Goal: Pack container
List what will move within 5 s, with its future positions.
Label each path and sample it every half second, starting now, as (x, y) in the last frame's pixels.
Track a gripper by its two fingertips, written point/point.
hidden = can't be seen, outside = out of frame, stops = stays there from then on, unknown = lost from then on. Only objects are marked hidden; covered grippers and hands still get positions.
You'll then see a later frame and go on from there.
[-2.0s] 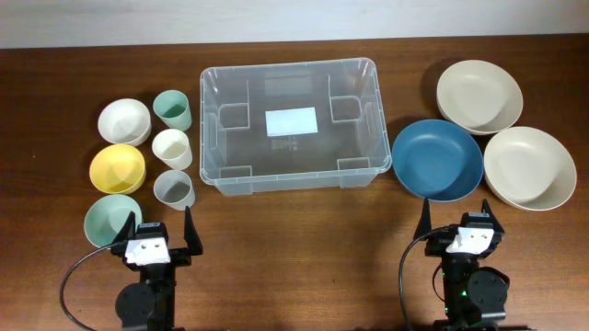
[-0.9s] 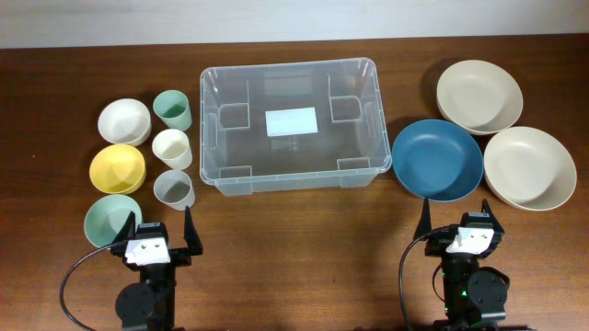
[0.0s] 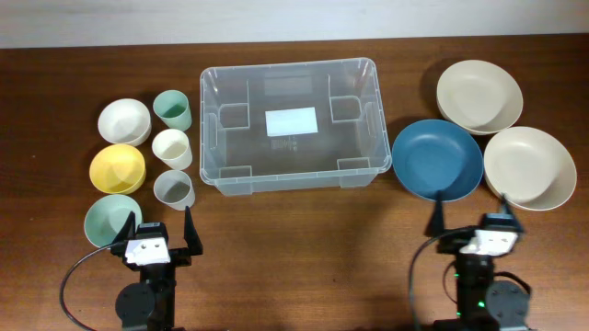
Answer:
robot's right gripper: (442, 191)/(499, 195) (478, 150)/(544, 154) (526, 165)/(562, 205) (542, 200)/(550, 244) (531, 193)/(540, 233) (542, 191)/(550, 232) (534, 181)/(544, 222) (529, 184)/(539, 225) (533, 190)/(539, 216) (537, 195)/(542, 217) (539, 198)/(543, 215)

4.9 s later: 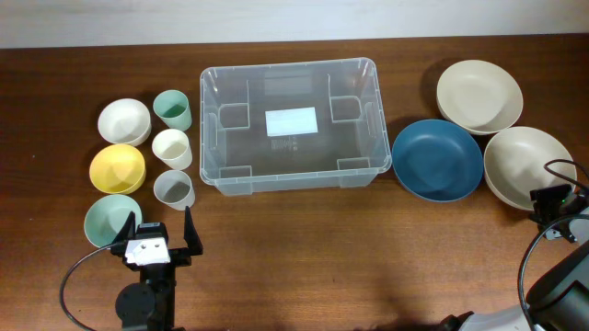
large cream bowl: (529, 168) (529, 168) (525, 173) (549, 177) (512, 139) (375, 92) (302, 82) (270, 96) (267, 105) (267, 111) (266, 117)
robot's right gripper: (538, 196)/(543, 216) (537, 206)/(539, 213) (538, 212)/(538, 212) (562, 229)/(562, 229) (581, 158)/(581, 158) (417, 84)/(417, 84) (327, 103)/(327, 103) (305, 112)/(305, 112) (309, 120)/(309, 120) (303, 127)/(303, 127) (304, 134)/(304, 134)

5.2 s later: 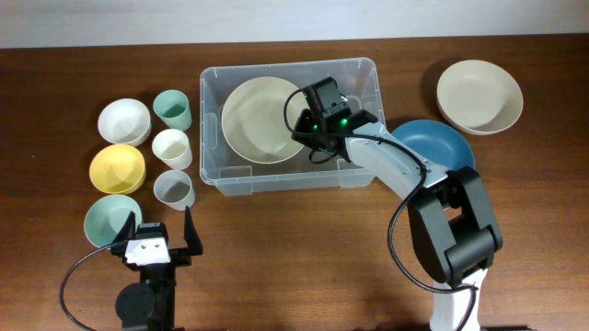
robot's right gripper: (304, 133)/(304, 133) (304, 133)/(304, 133) (301, 136)/(301, 136) (299, 136)/(302, 137) (290, 132)/(312, 142) (291, 128)/(319, 141) (336, 79)/(369, 98) (476, 70)/(501, 107) (494, 98)/(513, 136) (492, 98)/(509, 135) (488, 104)/(506, 140)

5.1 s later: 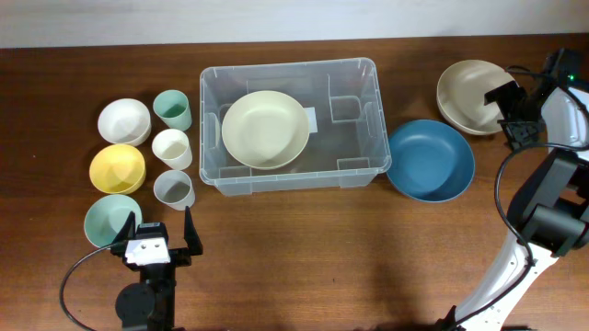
large beige bowl: (480, 97) (480, 97) (480, 97) (480, 97) (484, 96) (489, 95) (494, 93) (431, 69) (349, 44) (267, 91) (263, 114)
robot's right gripper: (488, 104)/(506, 139) (492, 105)/(510, 140) (490, 113)/(510, 147) (487, 116)/(507, 150) (491, 120)/(502, 141) (496, 130)/(496, 130) (521, 122)/(521, 122) (522, 60)/(522, 60) (388, 59)/(388, 59) (312, 90)/(312, 90) (304, 114)/(304, 114)

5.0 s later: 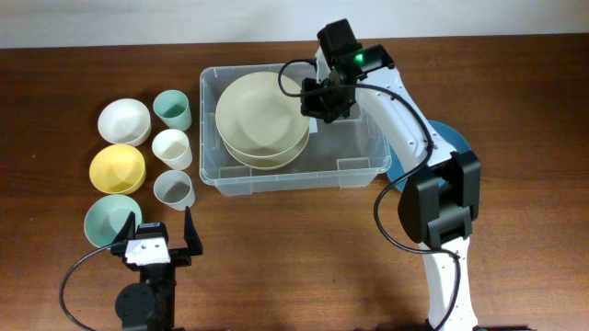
large beige bowl: (263, 114) (263, 116) (263, 117) (264, 121) (265, 126) (264, 127) (262, 127) (269, 126) stops
robot's right gripper: (304, 114)/(304, 114) (303, 116)/(303, 116) (303, 116)/(303, 116) (302, 120)/(304, 121) (299, 120)/(307, 121) (303, 120)/(303, 120) (309, 116)/(313, 117) (382, 73)/(396, 81) (472, 57)/(509, 88) (459, 128)/(499, 155) (434, 165)/(469, 191)

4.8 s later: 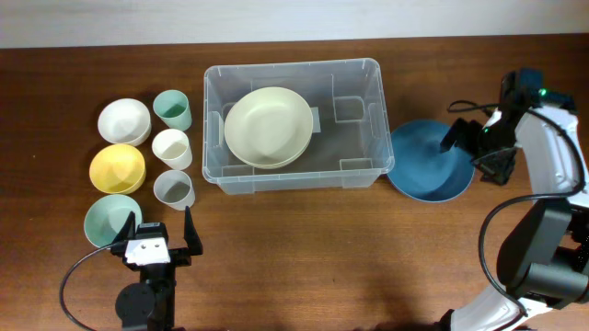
large blue bowl: (430, 161) (430, 161) (430, 161) (438, 155) (446, 150) (456, 133) (461, 79) (393, 68) (295, 103) (272, 110) (269, 118)
robot's right gripper: (442, 151)/(479, 177) (430, 169)/(463, 197) (431, 163)/(461, 192) (437, 171)/(450, 184) (461, 180)/(461, 180) (483, 169)/(483, 169) (498, 113)/(498, 113) (395, 87)/(395, 87) (324, 114)/(324, 114) (313, 117)/(313, 117) (310, 123)/(311, 123)

